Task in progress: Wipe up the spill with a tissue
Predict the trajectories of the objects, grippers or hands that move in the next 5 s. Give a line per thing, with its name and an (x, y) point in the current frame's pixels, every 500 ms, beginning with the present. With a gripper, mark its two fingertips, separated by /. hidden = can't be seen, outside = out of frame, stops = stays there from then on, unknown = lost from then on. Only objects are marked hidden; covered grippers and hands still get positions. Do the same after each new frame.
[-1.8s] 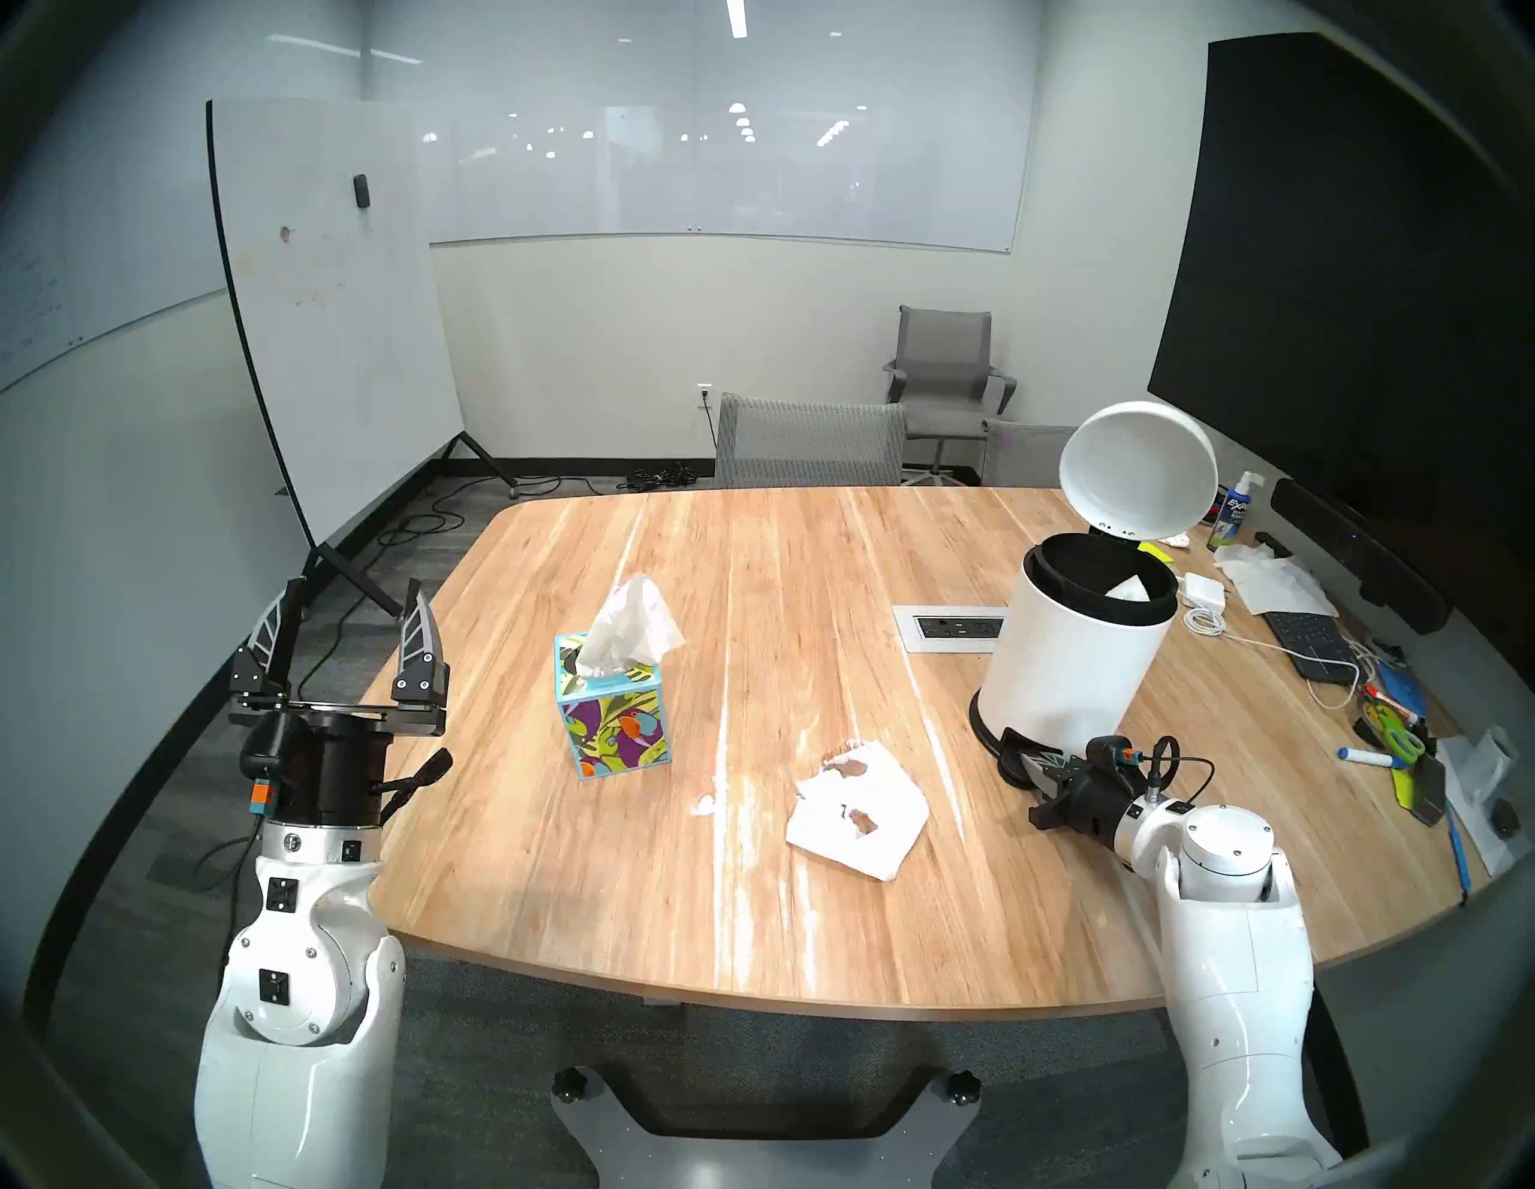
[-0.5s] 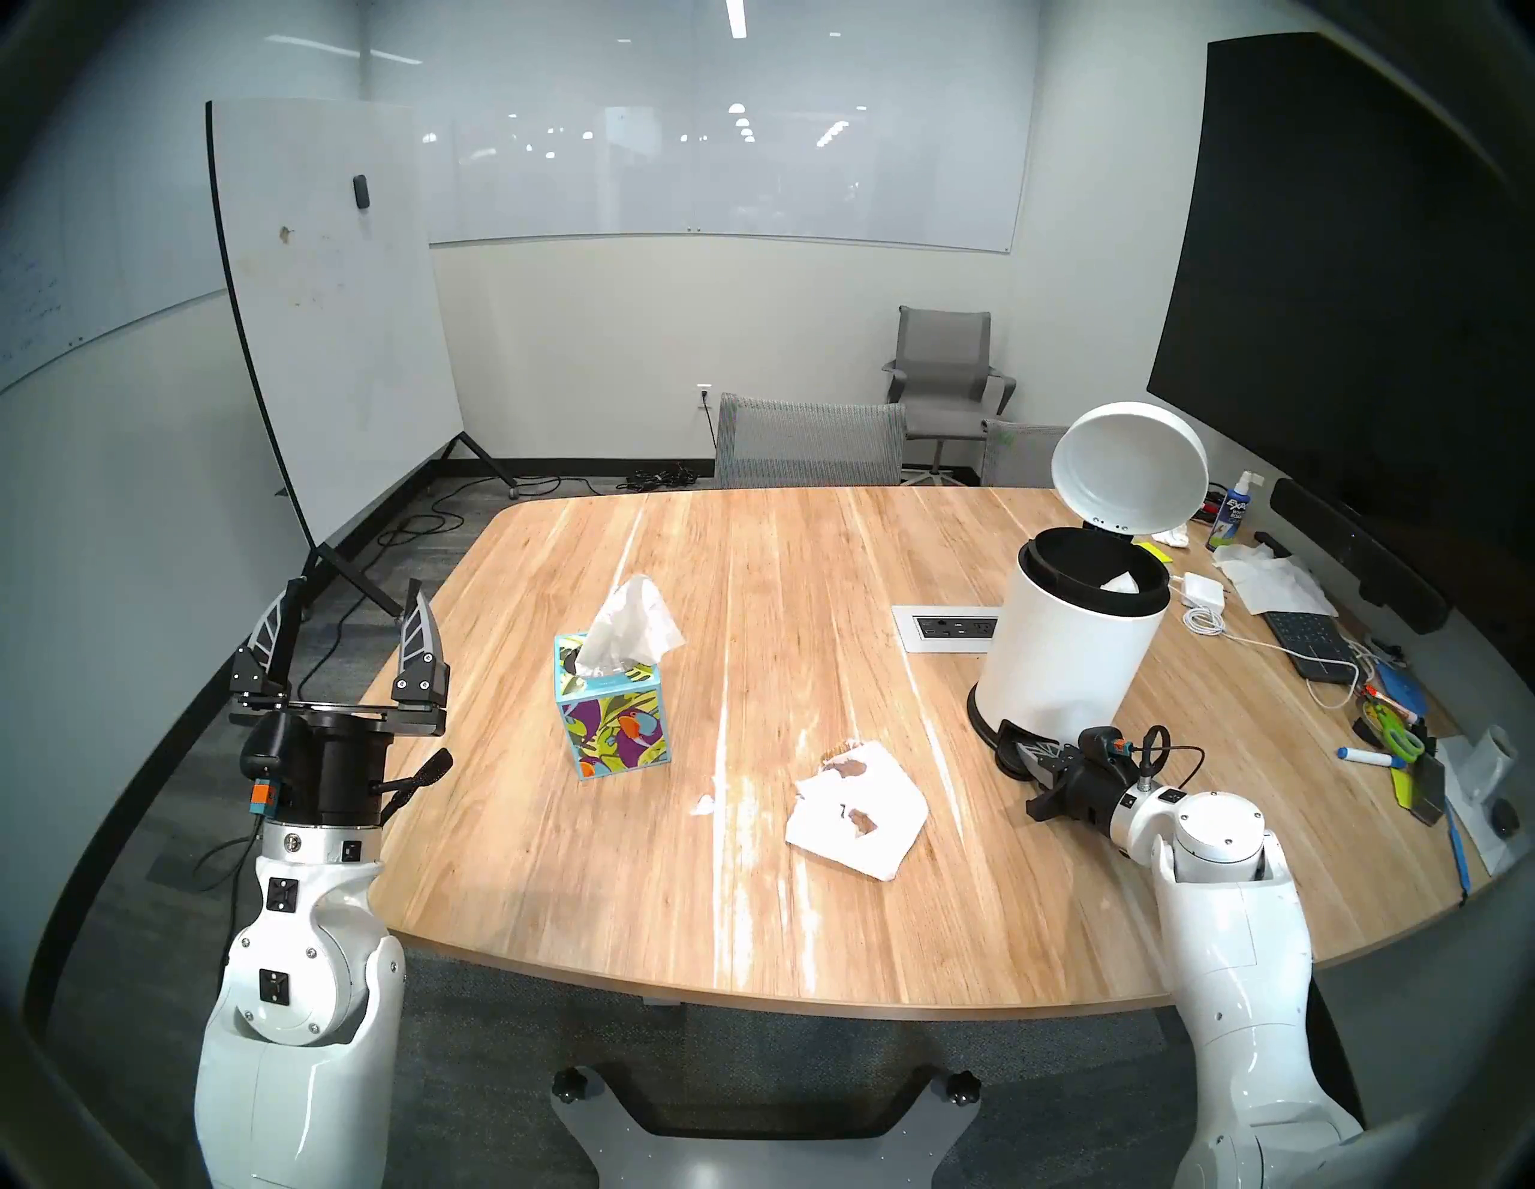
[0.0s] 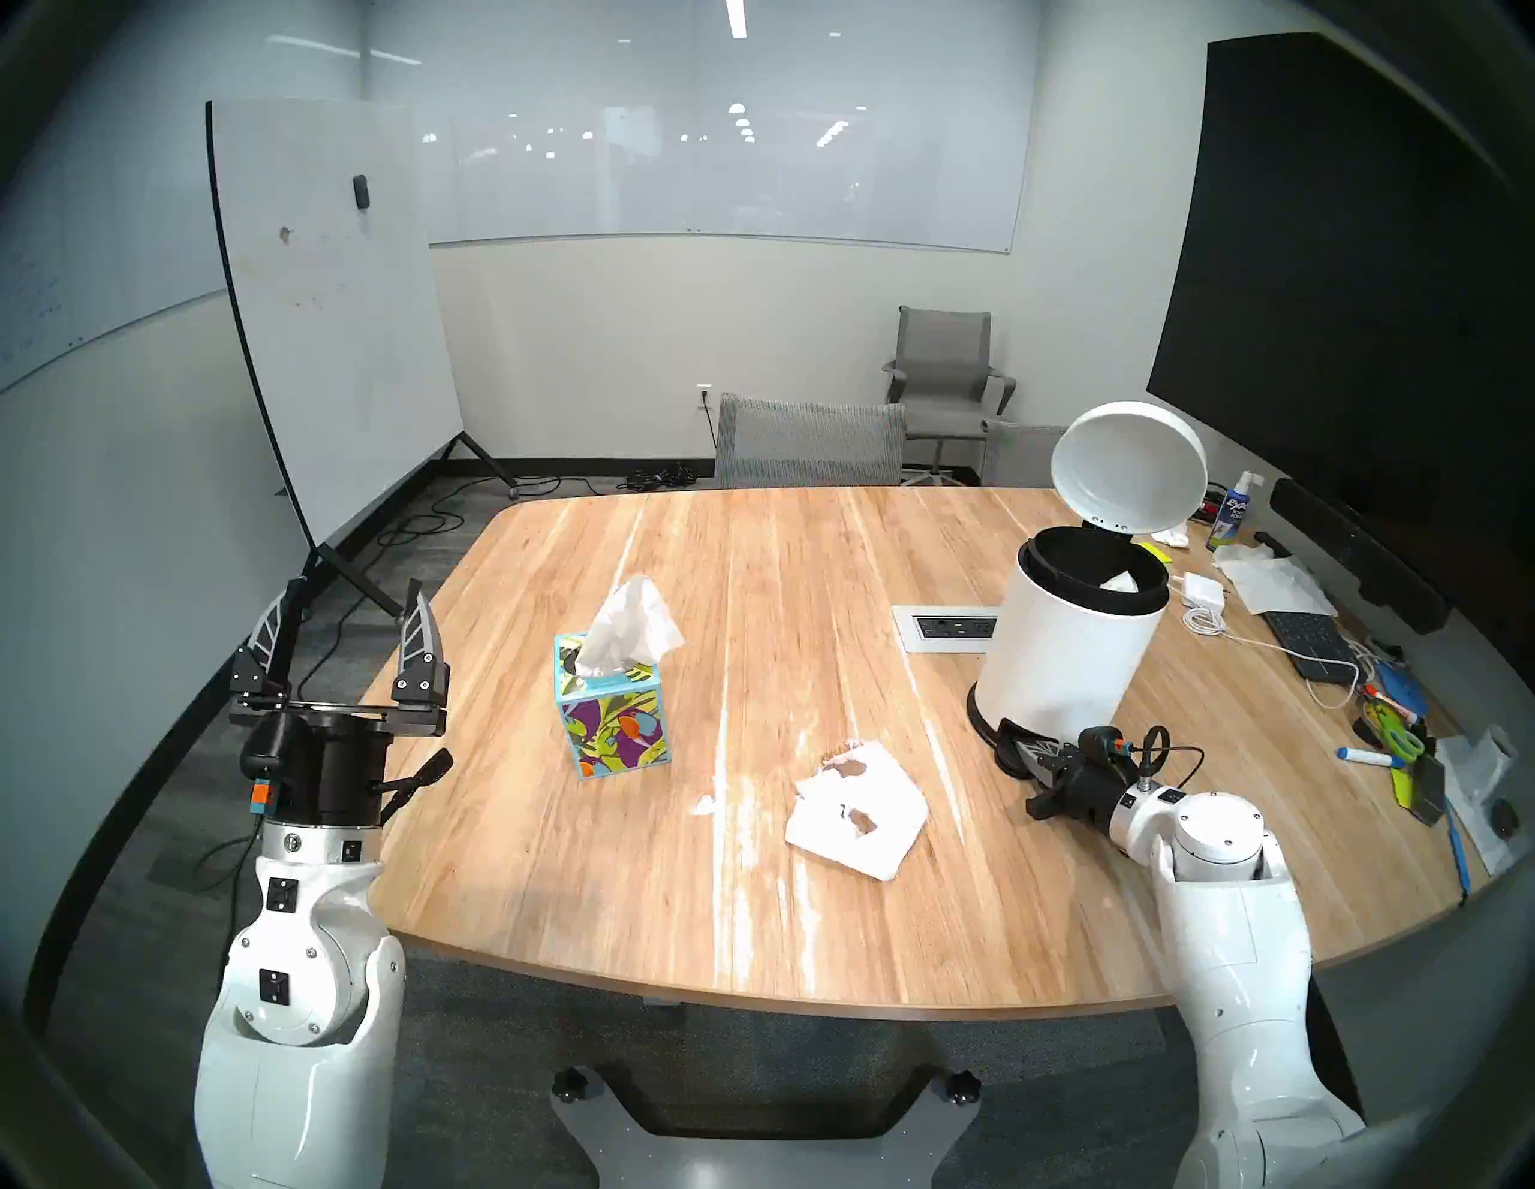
robot's left gripper: (304, 575)/(409, 578) (304, 575)/(409, 578) (310, 575)/(415, 578) (385, 556)/(500, 572) (470, 564)/(574, 602) (491, 482)/(588, 536) (462, 429)/(551, 480) (362, 313)/(456, 350) (340, 264)/(428, 280) (352, 230)/(437, 248) (276, 322)/(358, 341)

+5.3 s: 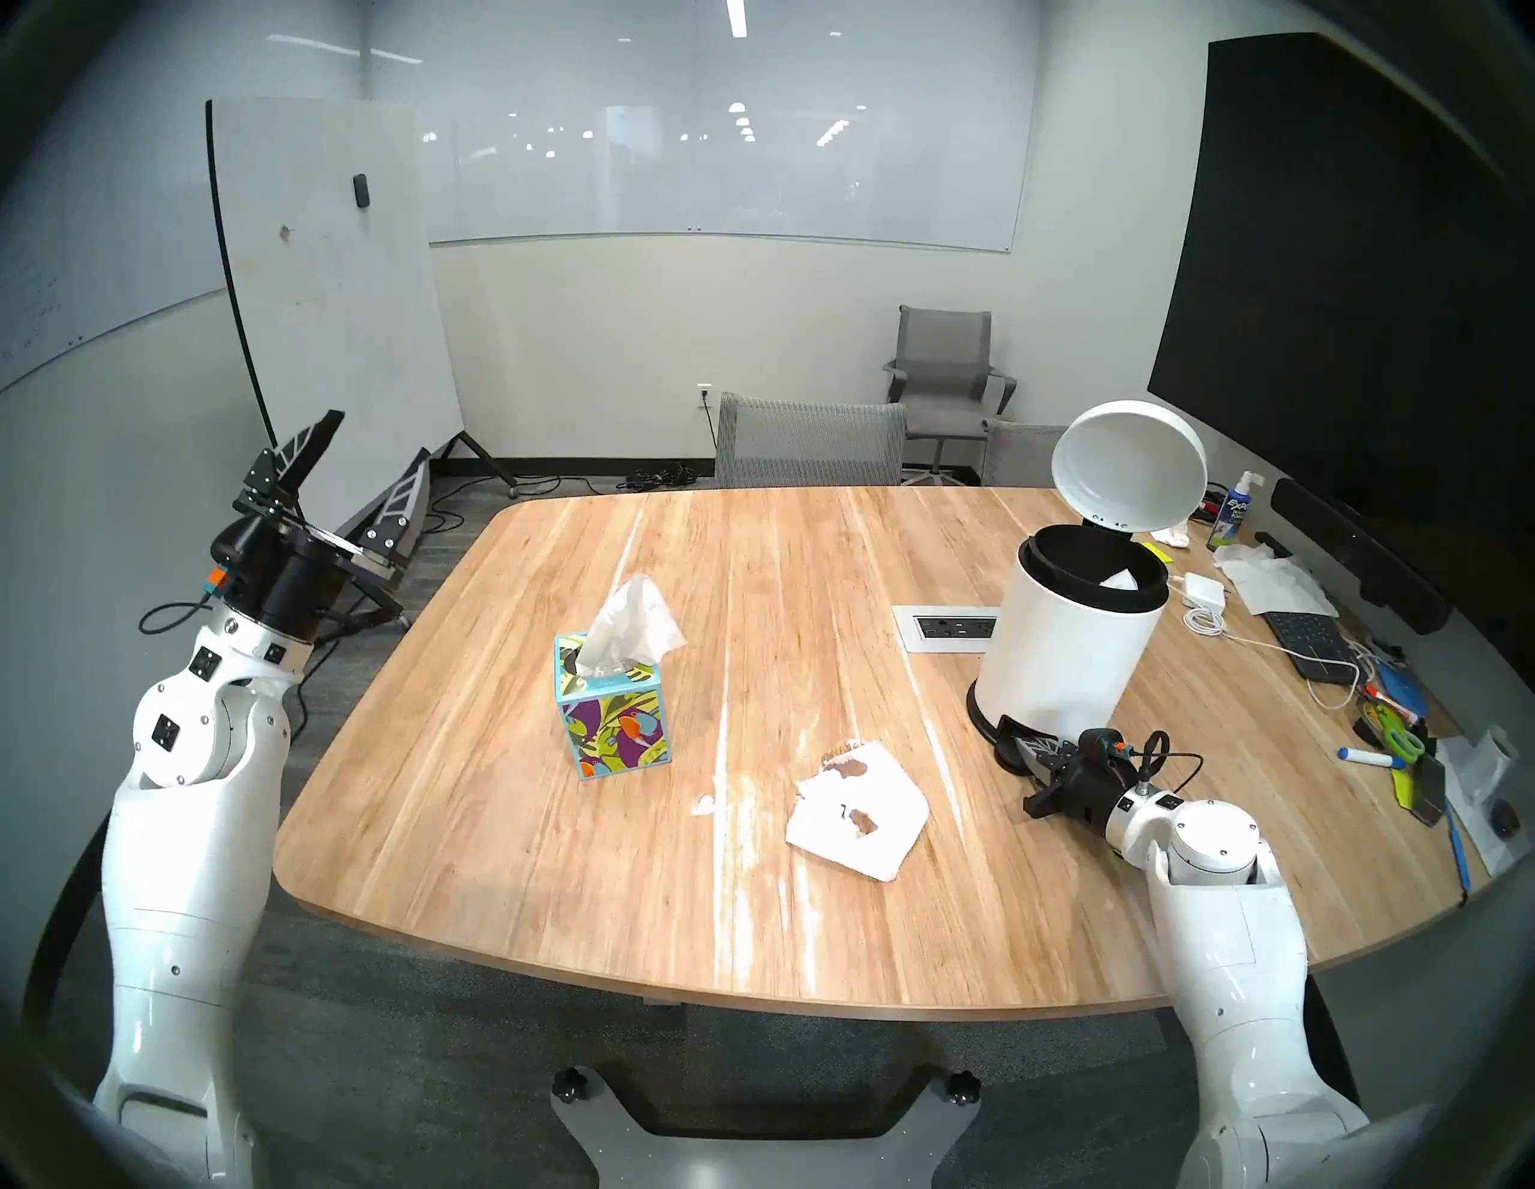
robot's left gripper: (340, 407)/(420, 444) (396, 523)/(470, 594) (440, 584)/(508, 674) (505, 643)/(561, 739) (586, 700)/(629, 806) (659, 762)/(683, 871) (693, 772)/(706, 880) (728, 820)/(735, 923) (809, 815)/(823, 914) (810, 710)/(836, 797) (822, 761)/(829, 858)

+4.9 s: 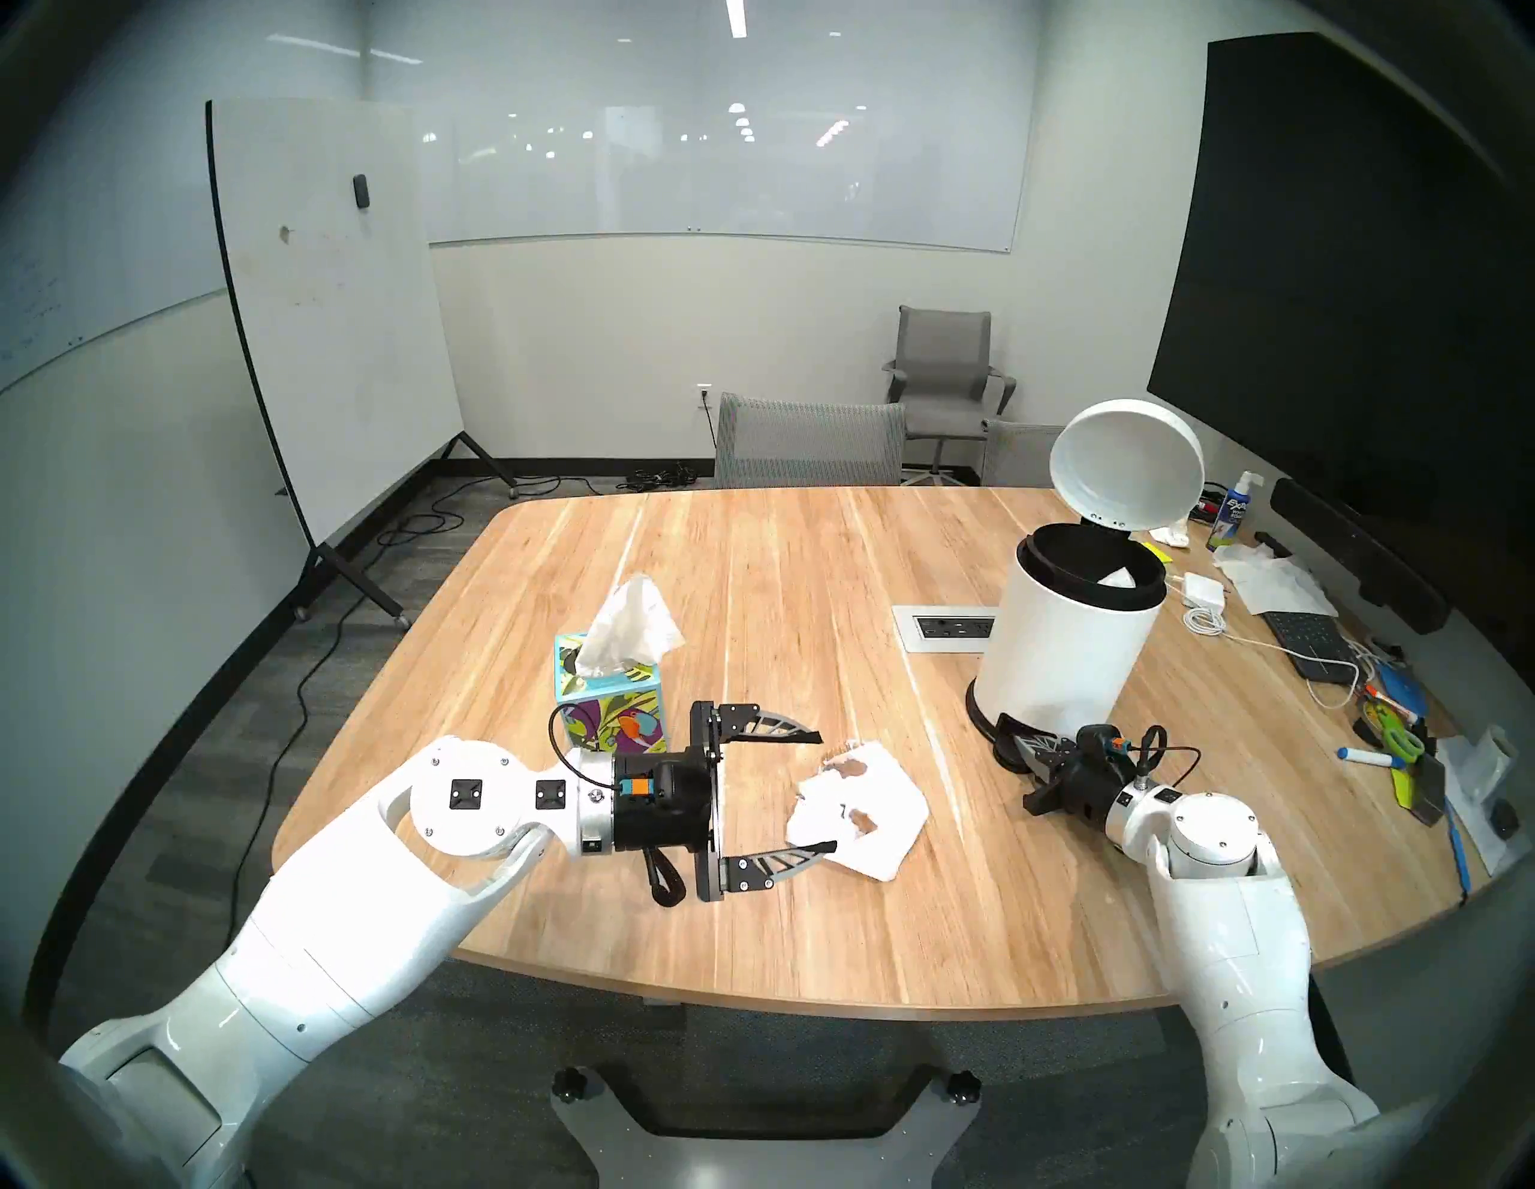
stained white tissue: (859, 810) (859, 810) (859, 810) (859, 810) (859, 809) (861, 806) (867, 796) (862, 787) (857, 778) (856, 779) (843, 761)
robot's left gripper: (824, 740)/(836, 836) (848, 803)/(850, 899) (852, 821)/(868, 903) (836, 793)/(863, 864) (830, 803)/(861, 868) (833, 790)/(865, 853) (858, 810)/(859, 812) (868, 789)/(869, 791) (842, 769)/(843, 771) (862, 793)/(863, 795) (848, 772)/(849, 775)

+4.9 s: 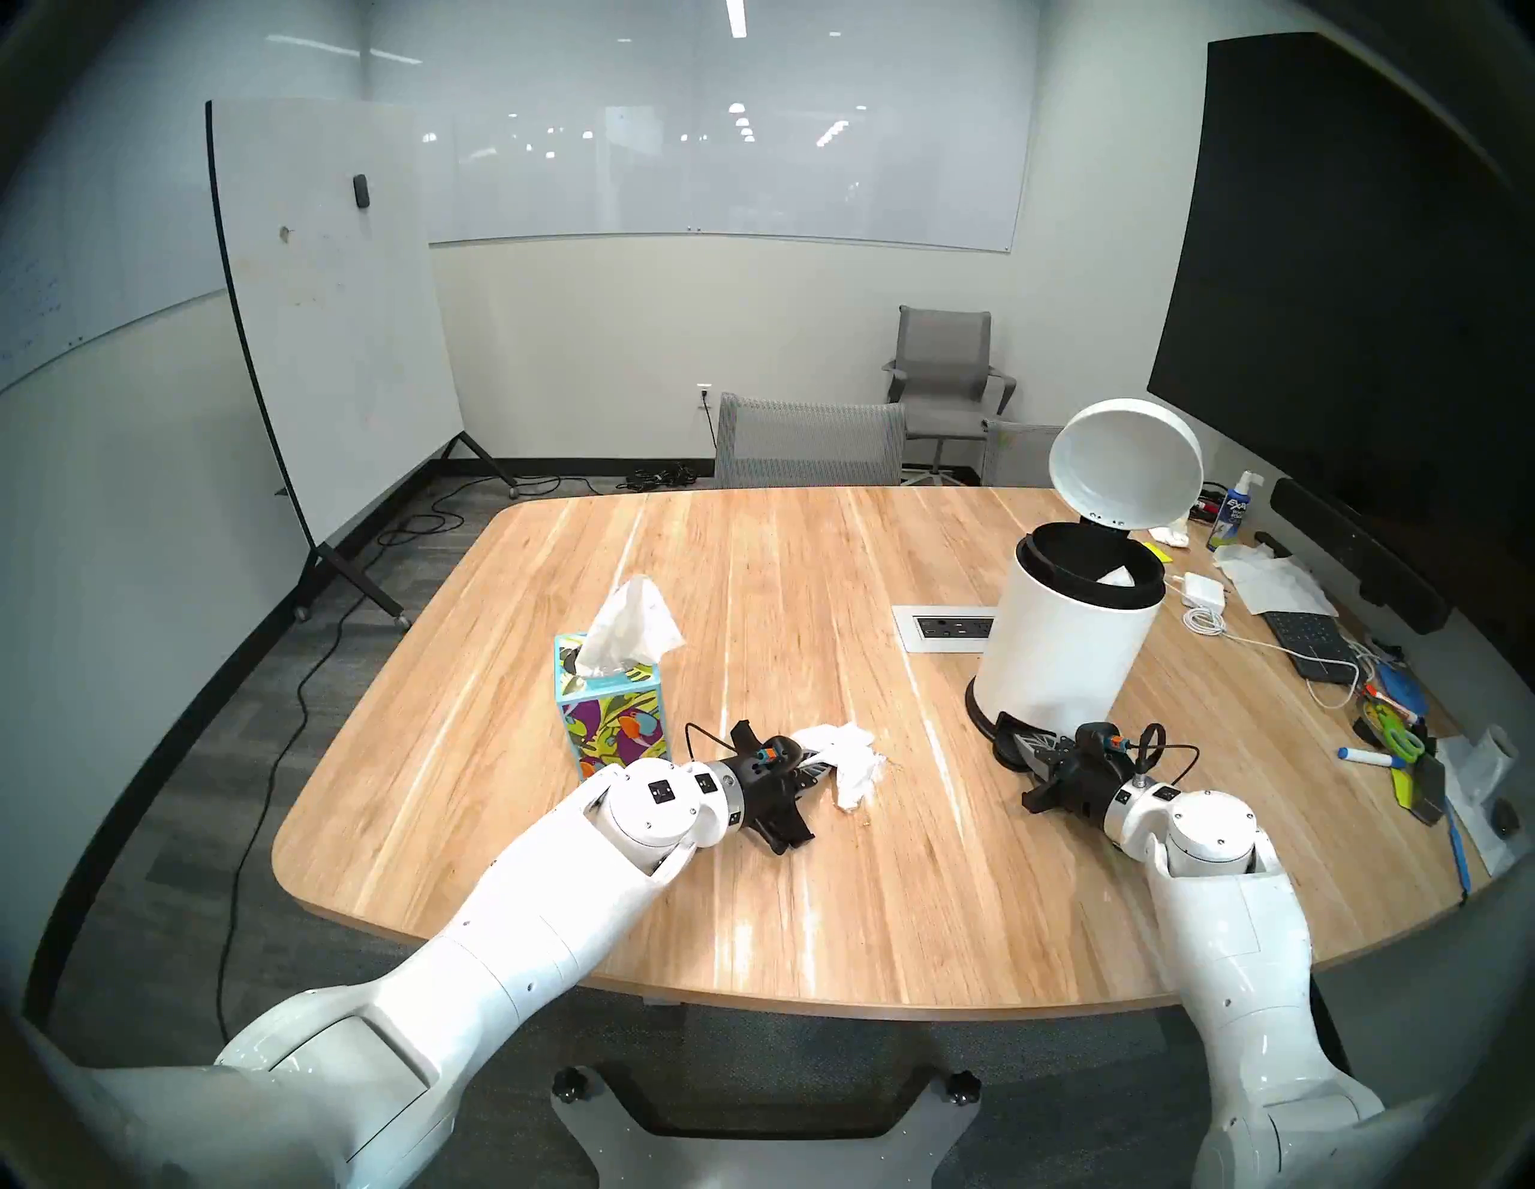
stained white tissue: (842, 762) (847, 757) (852, 752) (858, 743) (869, 716) (886, 688) (925, 655) (964, 621) (1026, 597) (1091, 578) (1121, 543)
robot's left gripper: (833, 759)/(834, 761) (860, 795)/(861, 797) (876, 735)/(877, 738) (831, 730)/(832, 732) (809, 724)/(811, 727) (861, 677)/(863, 680) (935, 645)/(938, 648) (938, 599)/(941, 601) (1006, 572)/(1009, 574) (1077, 552)/(1080, 555) (1109, 530)/(1111, 532)

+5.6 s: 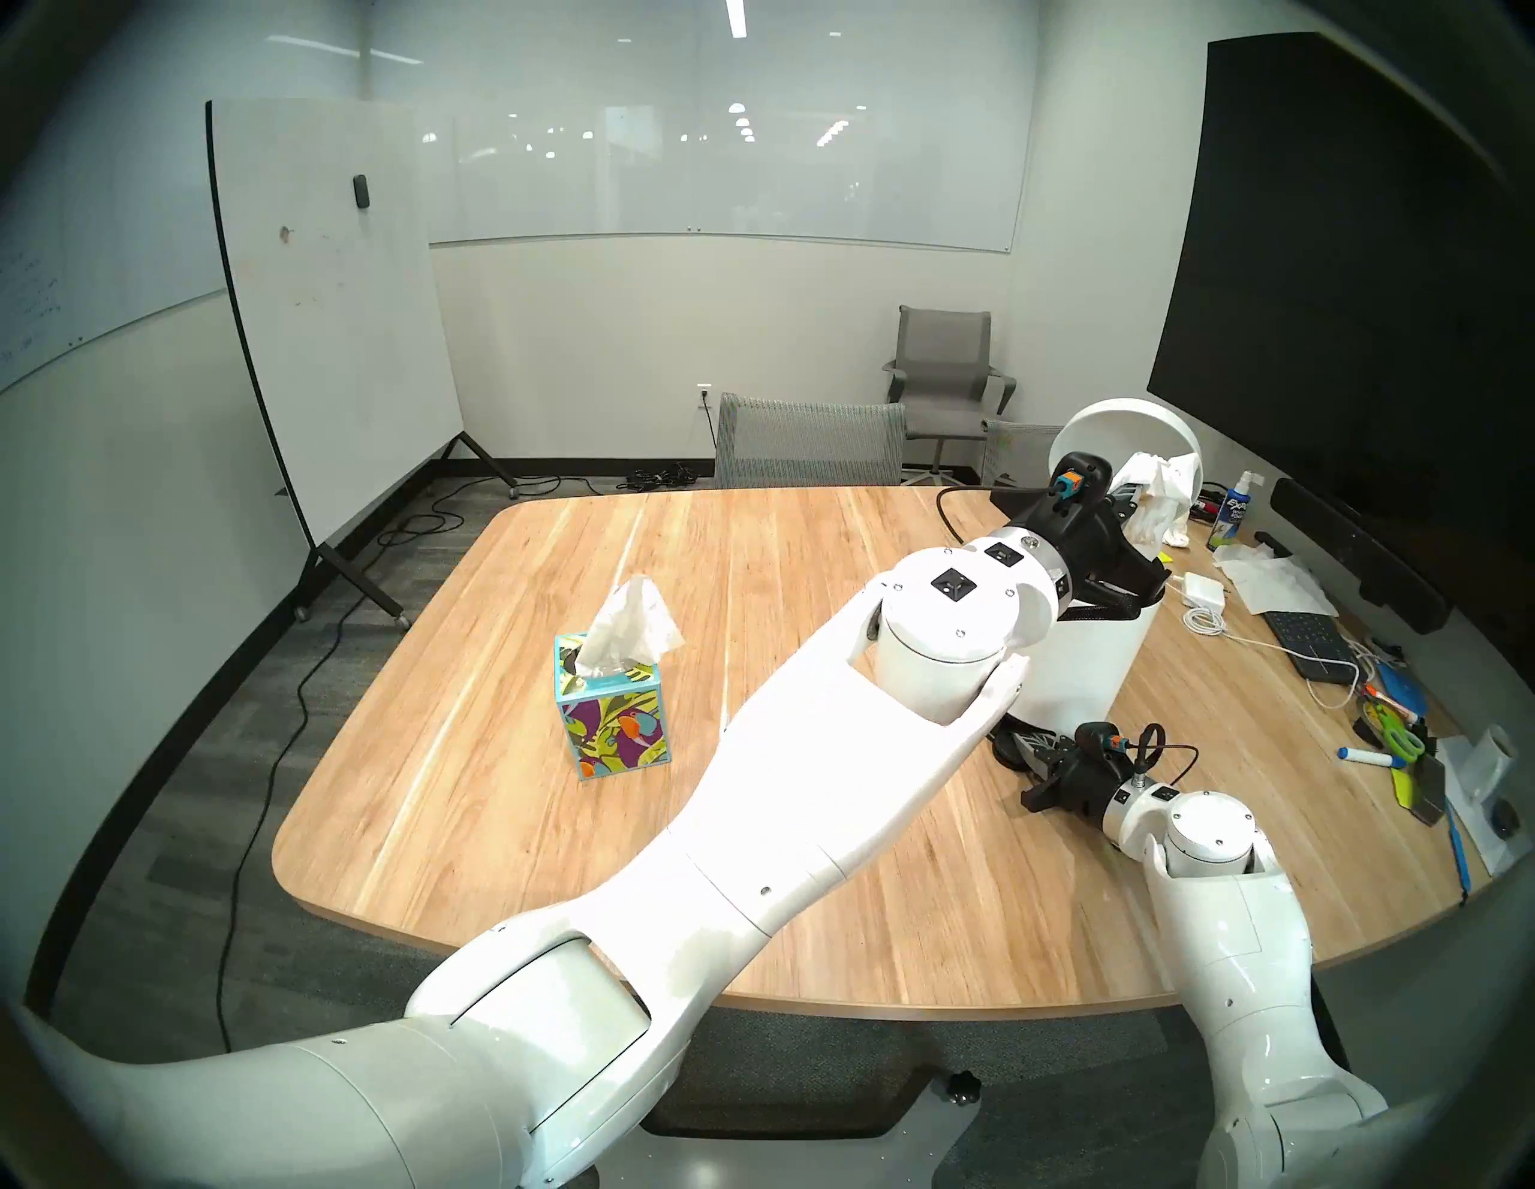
stained white tissue: (1156, 501) (1144, 523) (1142, 508) (1144, 479) (1147, 448) (1139, 520) (1112, 546) (1113, 551) (1108, 544) (1096, 544) (1089, 543)
robot's left gripper: (1140, 477)/(1143, 478) (1124, 512)/(1127, 513) (1127, 482)/(1129, 483) (1127, 470)/(1130, 471) (1137, 412)/(1140, 413) (1123, 511)/(1125, 512) (1091, 541)/(1093, 543) (1071, 525)/(1120, 549) (1067, 492)/(1136, 524) (1074, 450)/(1147, 480) (1075, 363)/(1156, 387)

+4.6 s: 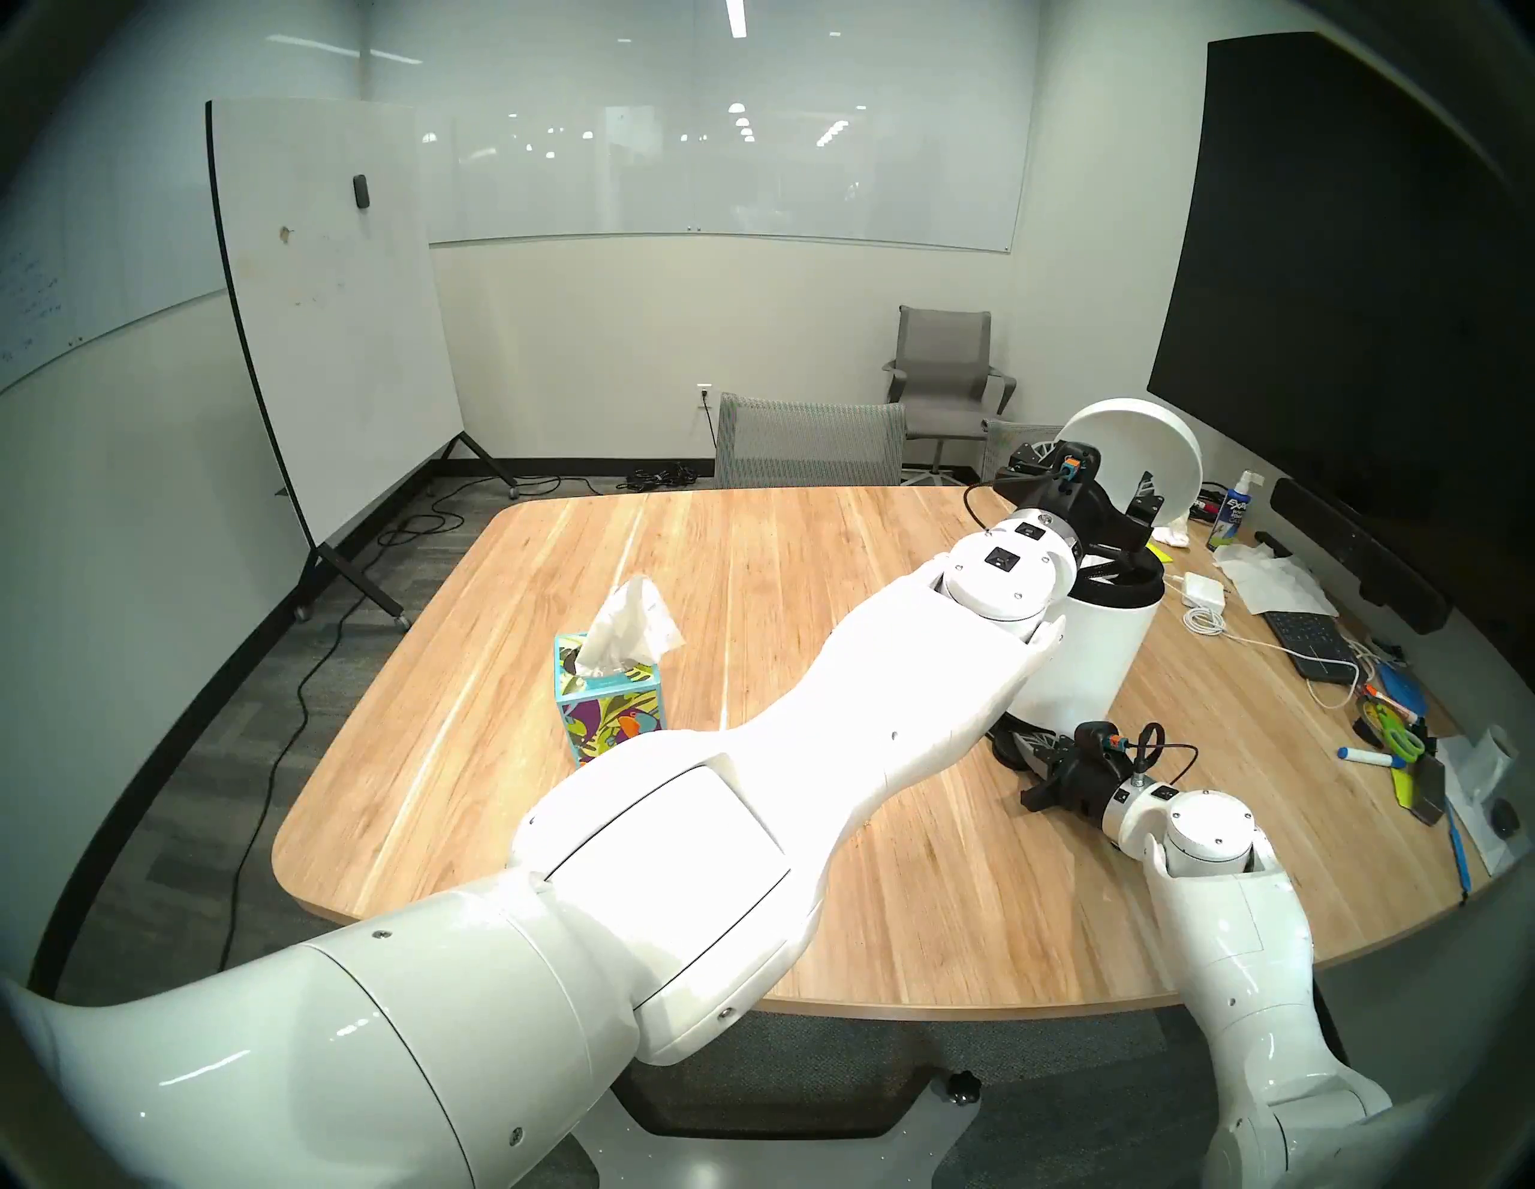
colorful tissue box: (614, 705) (614, 705) (614, 705) (614, 705) (571, 700) (541, 698) (512, 696) stops
robot's left gripper: (1077, 441)/(1151, 470) (1054, 357)/(1135, 379) (886, 437)/(956, 454) (759, 466)/(825, 480) (627, 504)/(692, 516) (526, 502)/(595, 514) (505, 489)/(582, 508) (458, 477)/(545, 506) (431, 471)/(527, 513) (406, 468)/(513, 521) (361, 456)/(483, 516)

